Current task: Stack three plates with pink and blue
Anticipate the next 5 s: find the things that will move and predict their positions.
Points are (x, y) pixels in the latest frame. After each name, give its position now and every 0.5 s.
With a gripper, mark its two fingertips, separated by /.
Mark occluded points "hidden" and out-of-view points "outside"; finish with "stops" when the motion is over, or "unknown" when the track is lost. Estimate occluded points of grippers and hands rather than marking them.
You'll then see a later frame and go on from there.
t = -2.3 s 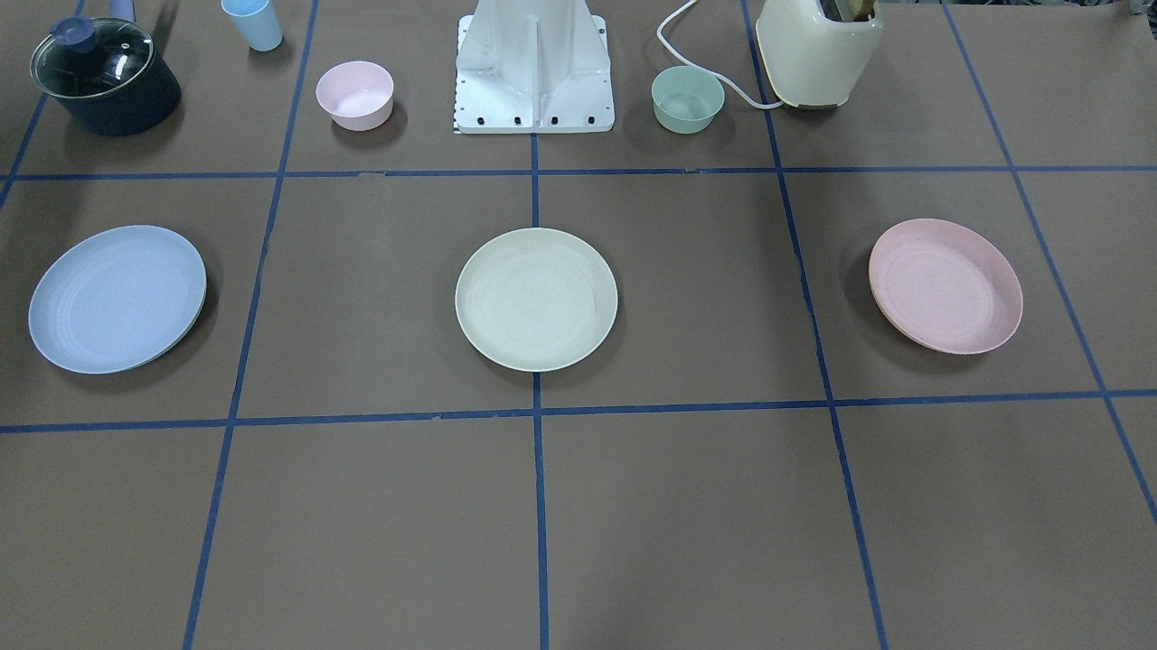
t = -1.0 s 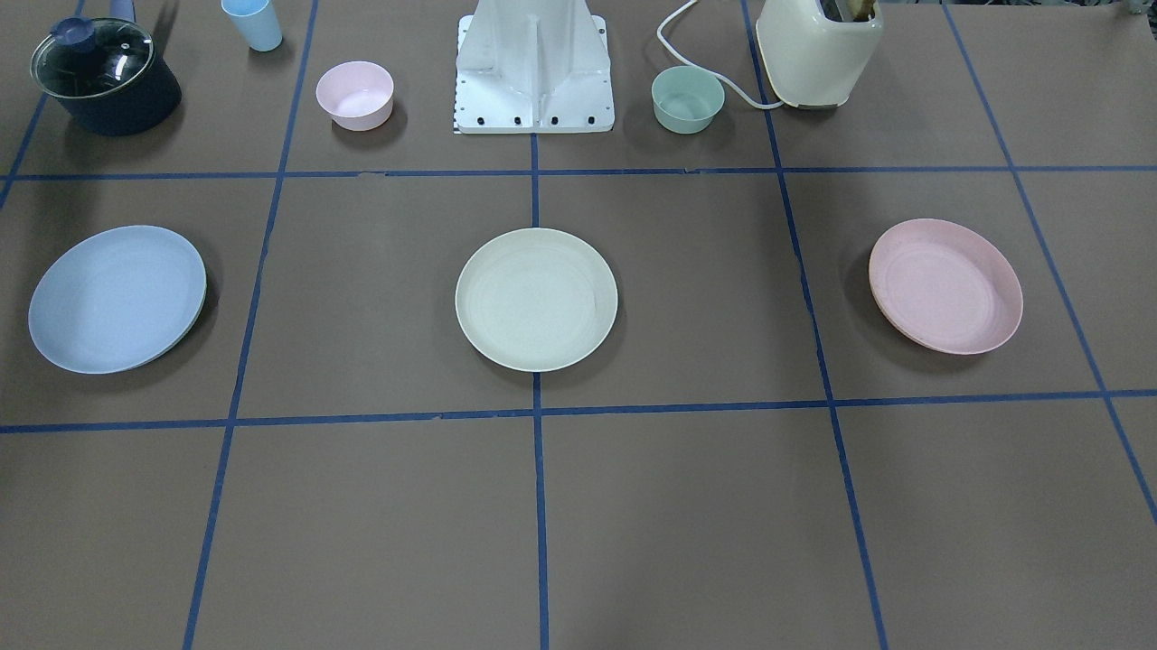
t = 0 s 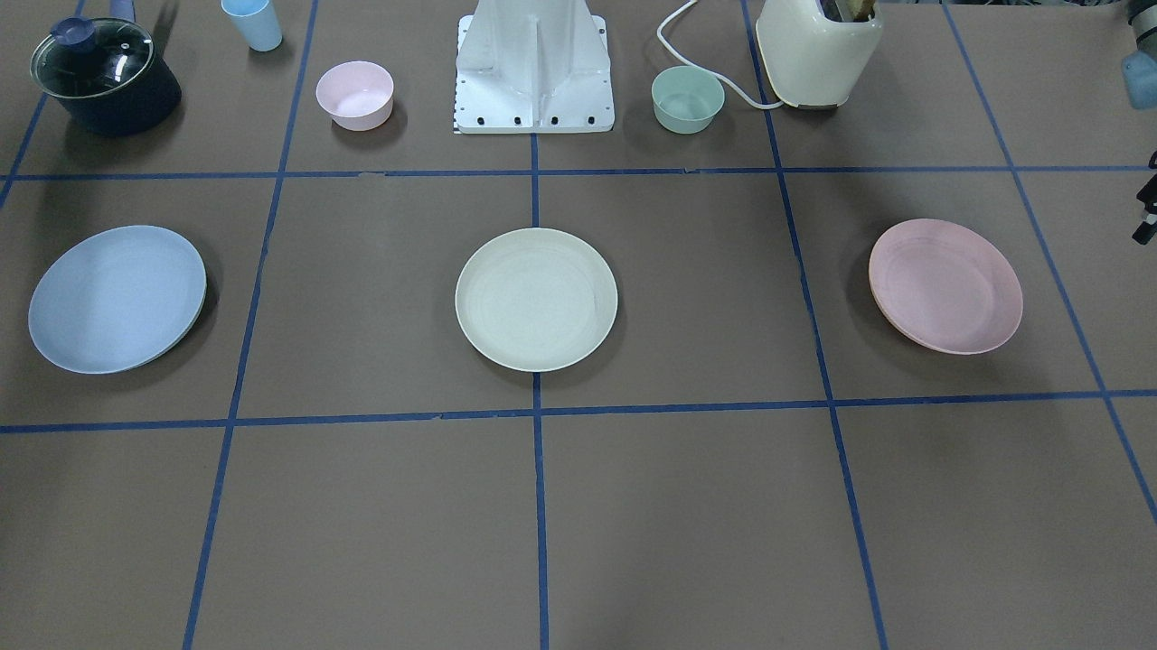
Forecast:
pink plate: (946, 285) (946, 285) (946, 285) (946, 285) (924, 277) (901, 268) (831, 269) (709, 279) (587, 290) (544, 294) (533, 296)
robot's left gripper: outside/(1142, 245) (1102, 283)/(1045, 269) (1049, 288)/(1007, 279) (1030, 288)/(998, 281) (1006, 286)/(999, 284) (980, 275)/(977, 274) (939, 285)/(936, 285) (775, 301)/(772, 300) (648, 293)/(645, 293) (619, 286)/(616, 285) (621, 287)/(605, 285)

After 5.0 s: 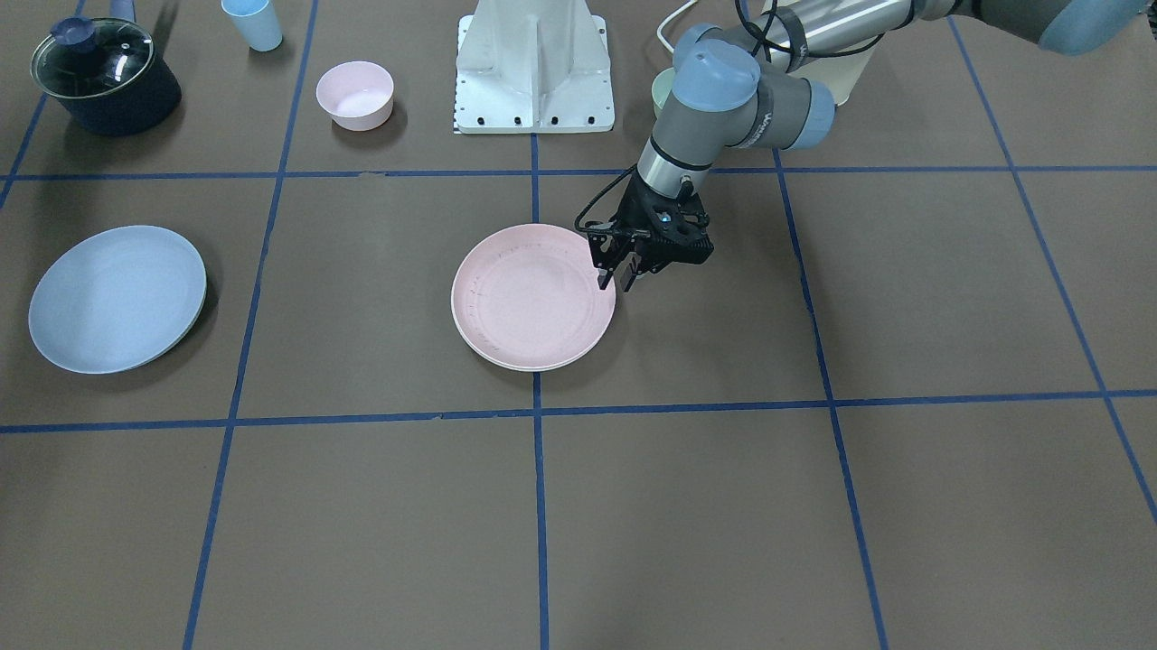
blue plate: (118, 298) (118, 298) (118, 298) (118, 298) (118, 297) (119, 294) (158, 298) (240, 309) (321, 320) (423, 309) (476, 293)
robot's left gripper: (618, 287)/(608, 286) (695, 280)/(631, 268) (911, 298)/(832, 276) (1075, 296)/(984, 274) (1084, 296)/(992, 274) (1082, 297)/(991, 275) (1080, 298)/(990, 276) (1081, 299)/(990, 276) outside/(1073, 284) outside outside
robot's right gripper: outside outside (13, 253)/outside (52, 261)/outside (49, 280)/(11, 283) (59, 297)/(29, 300) (57, 300)/(50, 301) (101, 324)/(98, 324) (196, 326)/(192, 327) (376, 298)/(373, 298) (443, 272)/(440, 272)

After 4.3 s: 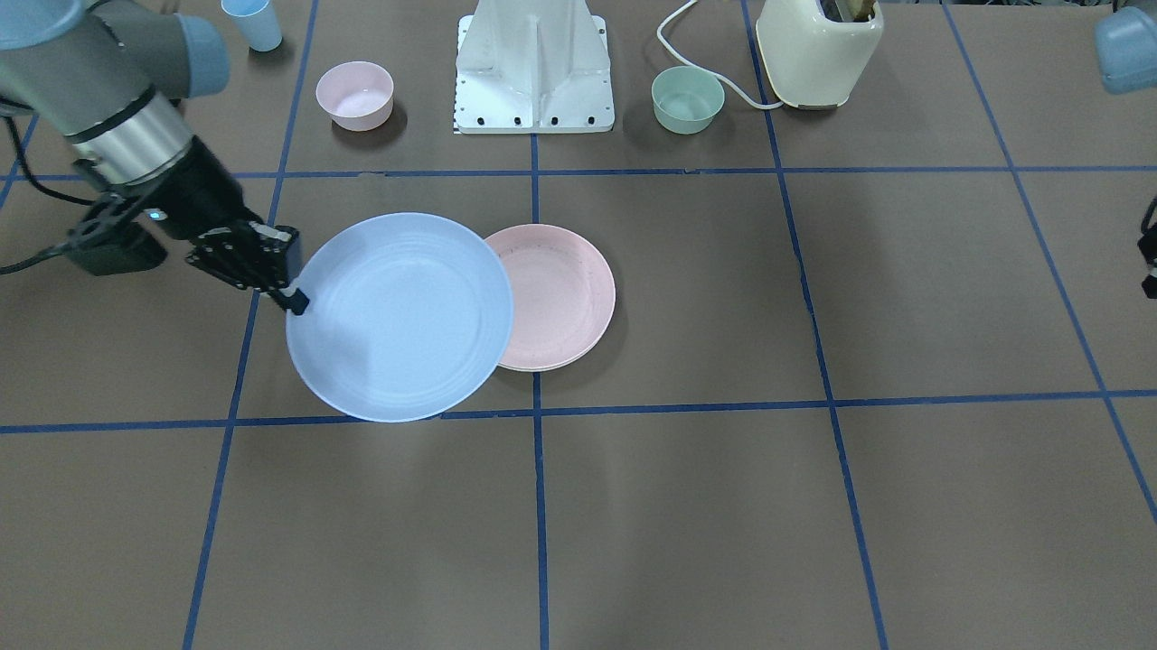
blue plate: (400, 316) (453, 300) (506, 284) (532, 284) stops
robot's left gripper: outside/(1150, 292) outside outside outside outside outside outside outside outside outside outside
robot's right gripper: (301, 311)/(298, 311) (425, 283)/(421, 283) (452, 266)/(449, 266) (462, 275)/(455, 275) (466, 292)/(414, 290) (297, 345)/(211, 348) outside outside outside outside outside

